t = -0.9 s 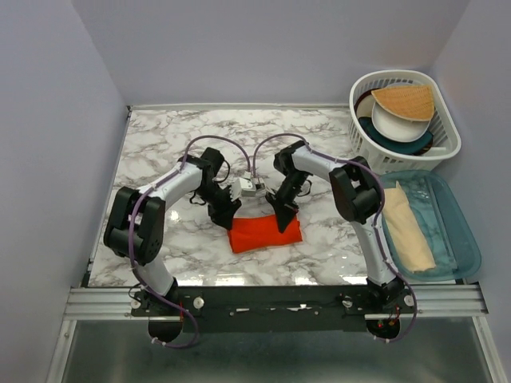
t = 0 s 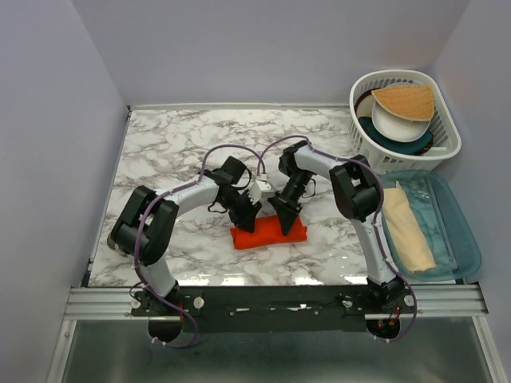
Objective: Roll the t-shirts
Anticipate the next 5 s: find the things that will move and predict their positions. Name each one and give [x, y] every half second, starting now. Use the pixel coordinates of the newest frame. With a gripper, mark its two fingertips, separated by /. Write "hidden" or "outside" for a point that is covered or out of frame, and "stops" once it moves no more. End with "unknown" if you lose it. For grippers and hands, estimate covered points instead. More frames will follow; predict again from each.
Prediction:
orange t-shirt: [268, 232] [270, 227] [269, 229] [267, 231] [265, 232] [261, 231] [256, 229] [275, 217] [341, 199] [412, 194] [439, 202]
robot's left gripper: [251, 227]/[253, 231] [252, 228]/[253, 232] [252, 229]/[253, 233] [254, 233]/[255, 237] [254, 237]/[254, 240] [251, 238]/[251, 241] [236, 222]/[237, 225] [210, 189]/[213, 194] [212, 183]/[215, 188] [215, 180]/[218, 186] [218, 180]/[221, 186]
robot's right gripper: [284, 235]/[287, 231] [309, 205]/[315, 181] [296, 244]/[289, 217] [284, 248]/[273, 224] [273, 239]/[262, 220] [267, 236]/[261, 226] [253, 225]/[253, 225] [278, 214]/[278, 213] [349, 184]/[349, 183] [424, 186]/[425, 185] [446, 205]/[448, 204]

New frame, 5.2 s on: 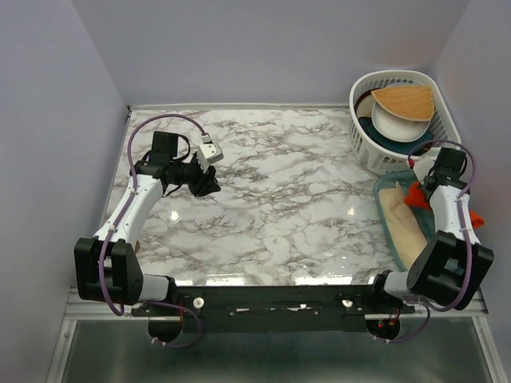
orange t-shirt: [442, 207] [442, 209] [442, 217] hidden hidden [427, 226] [425, 224] [425, 223] [423, 222] [419, 222] [414, 223]
rolled cream t-shirt: [405, 227] [405, 227] [404, 227] [404, 227] [402, 227] [399, 226] [398, 226] [397, 225] [395, 225] [392, 224] [388, 223]
teal plastic bin: [428, 226] [428, 226] [428, 226] [428, 226] [426, 226] [424, 226] [423, 226] [422, 225] [420, 225] [417, 224] [412, 223]
robot's left gripper: [218, 182]/[221, 188] [218, 182]/[222, 188] [219, 181]/[222, 187] [225, 179]/[228, 185] [230, 176]/[233, 182] [228, 168]/[230, 174] [215, 170]/[218, 176] [216, 171]/[219, 176] [217, 171]/[220, 176] [224, 171]/[226, 177] [227, 171]/[230, 177]
robot's right gripper: [450, 206]/[452, 205] [452, 205]/[455, 204] [445, 215]/[447, 214] [428, 228]/[431, 227] [409, 226]/[436, 217] [408, 217]/[437, 207] [424, 214]/[424, 214] [450, 221]/[450, 221] [439, 232]/[439, 232] [429, 230]/[429, 230] [423, 228]/[430, 228]

